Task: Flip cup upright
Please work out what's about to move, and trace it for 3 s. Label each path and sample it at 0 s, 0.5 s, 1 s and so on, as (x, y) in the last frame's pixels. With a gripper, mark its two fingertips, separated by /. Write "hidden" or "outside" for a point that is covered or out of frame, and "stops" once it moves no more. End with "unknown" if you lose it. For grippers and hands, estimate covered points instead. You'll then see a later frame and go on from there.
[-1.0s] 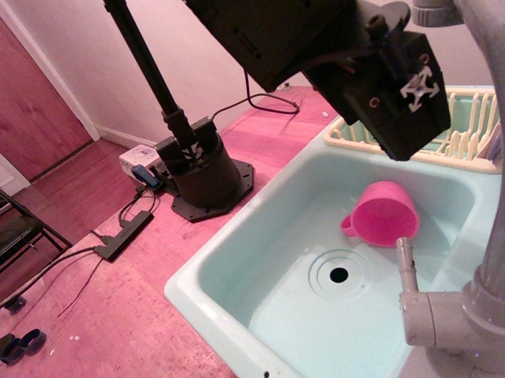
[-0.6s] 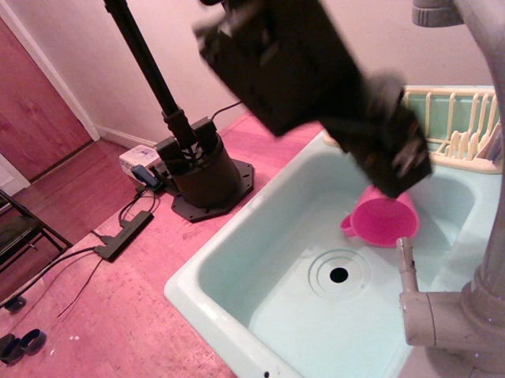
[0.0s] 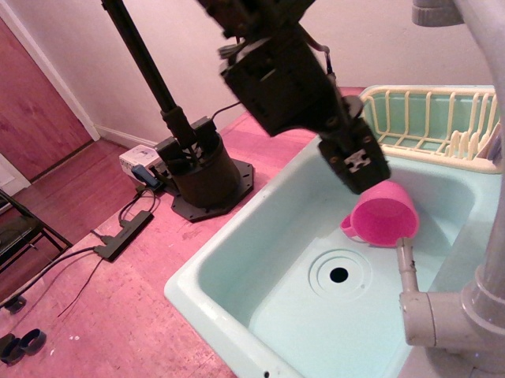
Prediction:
black robot gripper: (371, 187)/(376, 182) (430, 191)/(436, 187) (409, 168)/(417, 165) (373, 195)/(382, 192) (357, 236)/(367, 235) (356, 235)/(365, 232) (365, 237)/(373, 232)

